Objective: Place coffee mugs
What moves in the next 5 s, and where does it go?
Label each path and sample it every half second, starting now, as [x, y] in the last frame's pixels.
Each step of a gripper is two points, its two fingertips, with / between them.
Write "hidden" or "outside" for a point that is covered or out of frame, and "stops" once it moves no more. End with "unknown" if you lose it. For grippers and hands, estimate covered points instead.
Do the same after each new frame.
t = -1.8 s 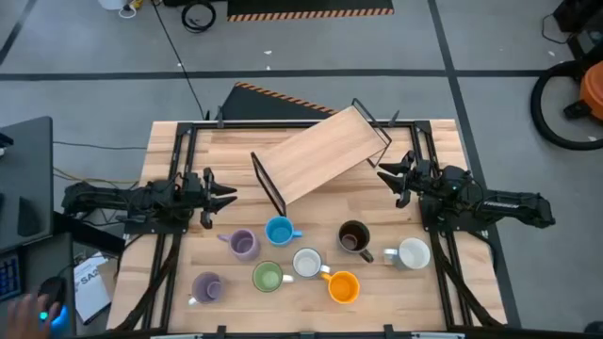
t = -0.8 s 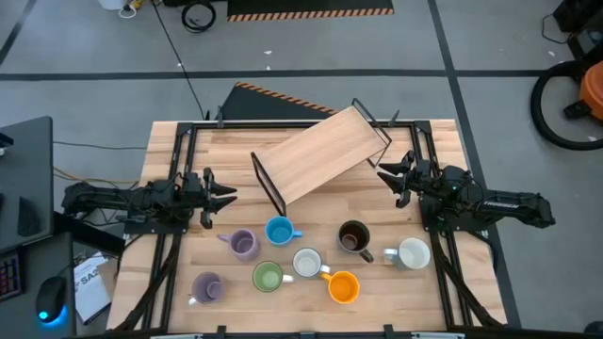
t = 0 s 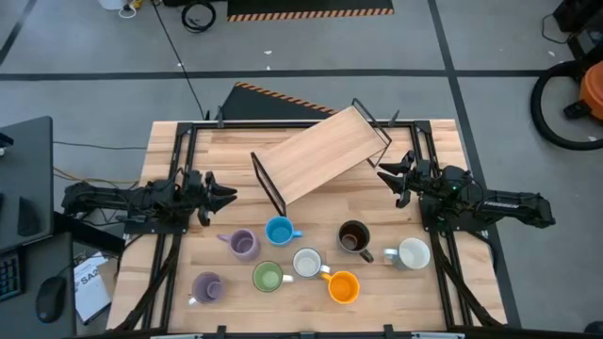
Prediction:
robot's left gripper: [237, 192]/[237, 197] [237, 191]/[236, 196] [227, 182]/[225, 187] [226, 175]/[225, 180] stops
robot's right gripper: [377, 172]/[378, 164] [387, 163]/[387, 156] [385, 166]/[384, 159] [369, 181]/[370, 174] [359, 201]/[361, 193] [370, 224]/[371, 215] [383, 245]/[383, 236] [388, 257]/[389, 247] [389, 243]/[390, 233] [394, 226]/[396, 217] [400, 222]/[401, 212]

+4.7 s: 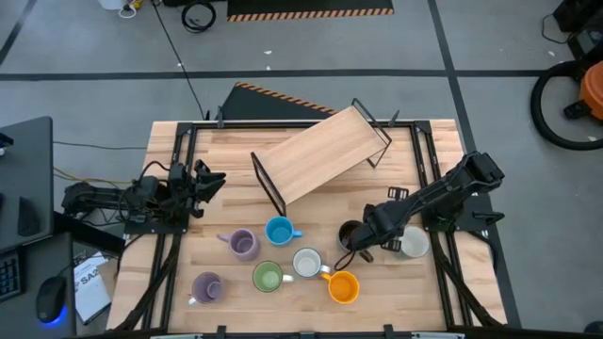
teal mug with white interior: [411, 243] [412, 243] [411, 243] [409, 243] [410, 243] [408, 242] [408, 239] [404, 233] [391, 212] [377, 182] [366, 155]
robot's right gripper: [397, 221]/[398, 212] [405, 233]/[406, 223] [420, 258]/[419, 248] [422, 263]/[421, 252] [419, 263]/[416, 249] [421, 262]/[418, 250] [422, 254]/[419, 246] [415, 249]/[413, 246] [403, 229]/[401, 227] [389, 198]/[388, 195] [380, 169]/[379, 166]

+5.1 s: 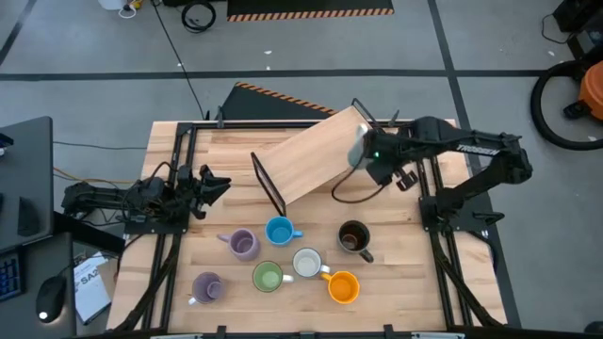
teal mug with white interior: [364, 150] [360, 136] [358, 127] [355, 122] [353, 119] stops
robot's right gripper: [378, 164]/[376, 162] [374, 150]/[373, 148] [364, 132]/[362, 130] [365, 130]/[363, 127] [361, 129]/[358, 123] [364, 127]/[359, 119] [370, 116]/[366, 107] [373, 113]/[368, 104] [351, 118]/[350, 108] [344, 119]/[346, 110] [345, 123]/[347, 115]

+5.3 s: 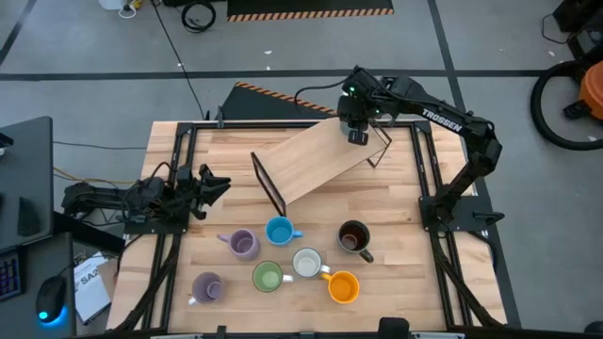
robot's right gripper: [347, 123]/[348, 117] [349, 123]/[349, 116] [349, 121]/[348, 115] [348, 115]/[347, 109] [351, 117]/[350, 111] [353, 114]/[352, 105] [356, 118]/[355, 106] [349, 132]/[349, 119] [343, 167]/[344, 154] [345, 204]/[345, 192] [346, 234]/[346, 221]

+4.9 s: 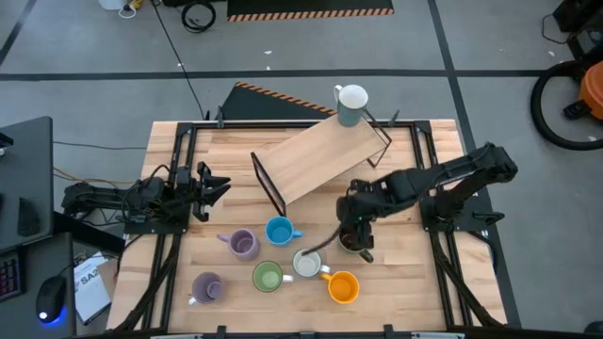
dark mug with brown interior: [354, 238] [354, 238] [354, 238] [354, 238] [354, 238] [355, 238] [355, 236] [356, 228] [362, 210] [373, 185] [374, 163]
robot's right gripper: [346, 229]/[346, 216] [350, 252]/[349, 239] [357, 261]/[354, 246] [356, 260]/[353, 244] [359, 260]/[355, 246] [359, 258]/[356, 245] [362, 253]/[359, 244] [362, 241]/[361, 238] [374, 219]/[372, 216] [380, 196]/[379, 193] [382, 179]/[381, 176]

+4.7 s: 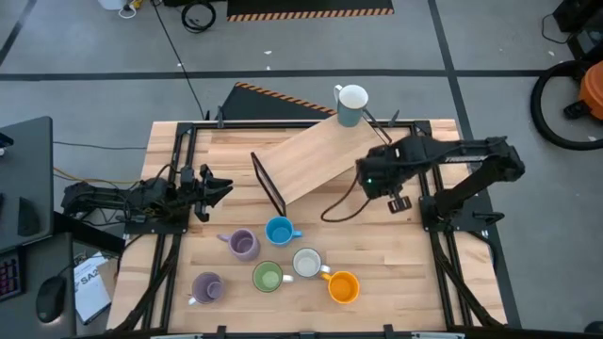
dark mug with brown interior: [375, 175] [374, 155] [372, 141] [373, 132] [374, 128] stops
robot's left gripper: [233, 182]/[232, 187] [233, 181]/[232, 187] [233, 180]/[232, 186] [233, 180]/[232, 186] [233, 180]/[232, 186] [233, 180]/[232, 186] [233, 180]/[232, 186] [233, 180]/[232, 186] [233, 180]/[232, 186] [234, 198]/[232, 204] [235, 200]/[234, 206]
robot's right gripper: [381, 187]/[380, 184] [382, 173]/[381, 170] [380, 156]/[378, 154] [379, 149]/[378, 146] [377, 147]/[376, 144] [375, 147]/[374, 144] [377, 144]/[376, 137] [376, 142]/[375, 134] [373, 136]/[374, 125] [343, 157]/[343, 146] [321, 184]/[320, 172]

